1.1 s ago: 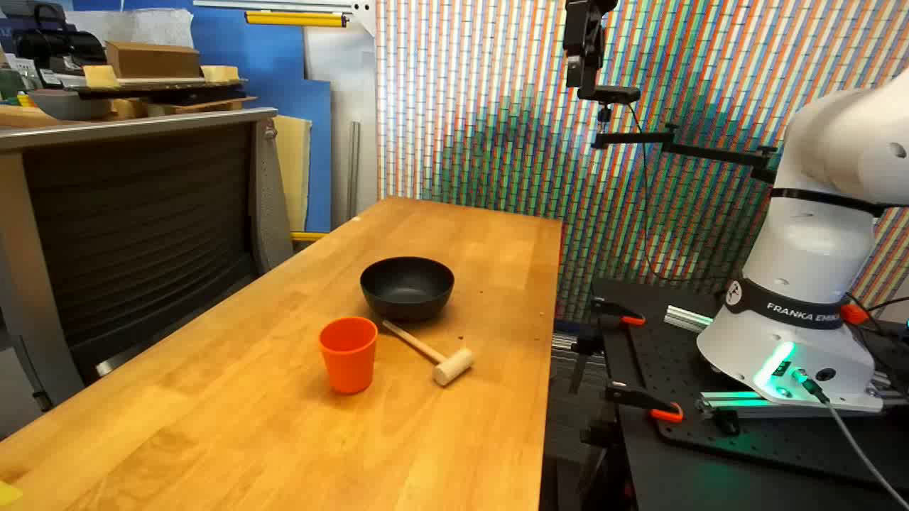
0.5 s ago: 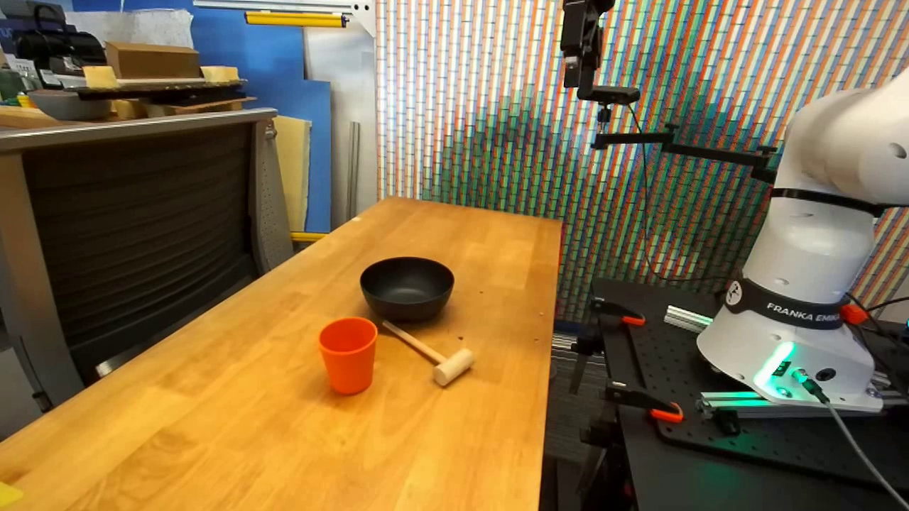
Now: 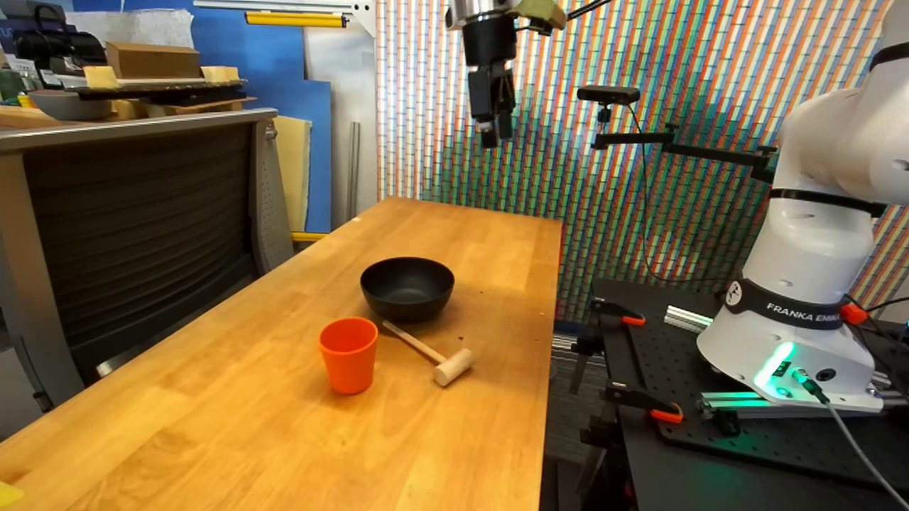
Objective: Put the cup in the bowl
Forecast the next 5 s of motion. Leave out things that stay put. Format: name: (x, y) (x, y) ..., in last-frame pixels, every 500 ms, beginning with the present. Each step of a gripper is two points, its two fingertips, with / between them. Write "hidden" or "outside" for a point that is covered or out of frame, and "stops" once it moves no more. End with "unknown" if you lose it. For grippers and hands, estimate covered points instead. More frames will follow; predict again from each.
orange plastic cup: (348, 355) (348, 355) (348, 355) (348, 355) (348, 355) (347, 352) (347, 347) (344, 274) (373, 222) (399, 262) (410, 284)
gripper: (505, 138)/(491, 148) (429, 194)/(414, 214) (372, 254)/(357, 282) (352, 277)/(335, 308) (363, 297)/(347, 329) (367, 315)/(360, 332) (361, 321)/(360, 324) (358, 264)/(357, 266) (389, 196)/(387, 198) (416, 244)/(415, 246) (421, 264)/(416, 268)

